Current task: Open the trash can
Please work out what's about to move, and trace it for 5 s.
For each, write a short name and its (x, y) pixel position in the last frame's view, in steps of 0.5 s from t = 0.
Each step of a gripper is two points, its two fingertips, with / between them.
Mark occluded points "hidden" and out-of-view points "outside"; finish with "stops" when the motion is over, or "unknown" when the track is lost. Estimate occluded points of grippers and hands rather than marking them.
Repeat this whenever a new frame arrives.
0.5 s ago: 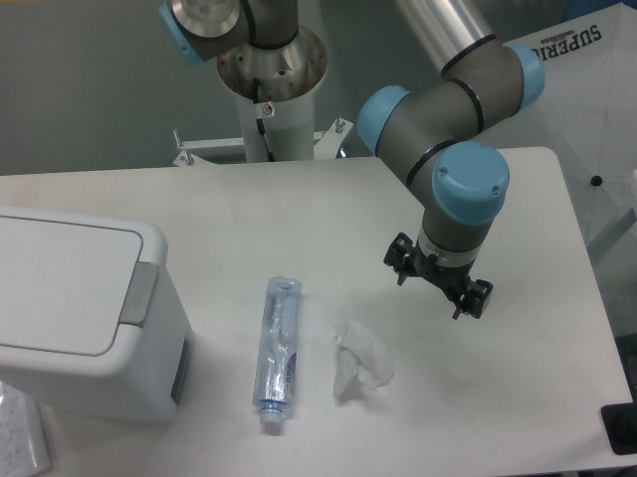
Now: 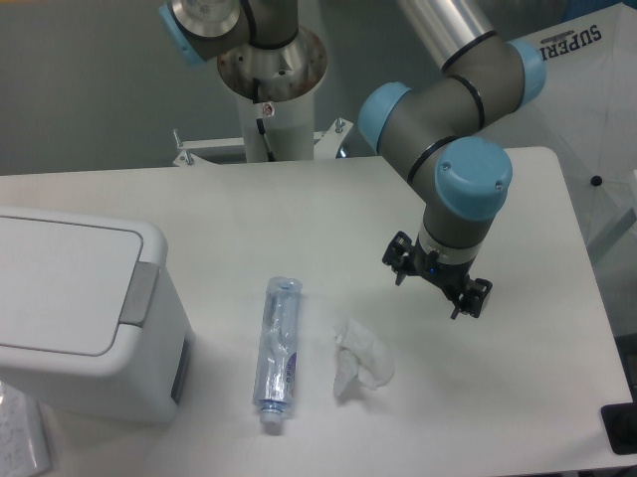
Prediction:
gripper: (458, 312)/(406, 281) (433, 324)/(374, 301) (382, 348)/(315, 341) (313, 358)/(237, 350) (224, 336)/(145, 308) (222, 333)/(147, 308) (217, 328)/(146, 302) (216, 330)/(146, 304) (217, 330)/(147, 306) (216, 330)/(146, 305) (283, 329)/(208, 304)

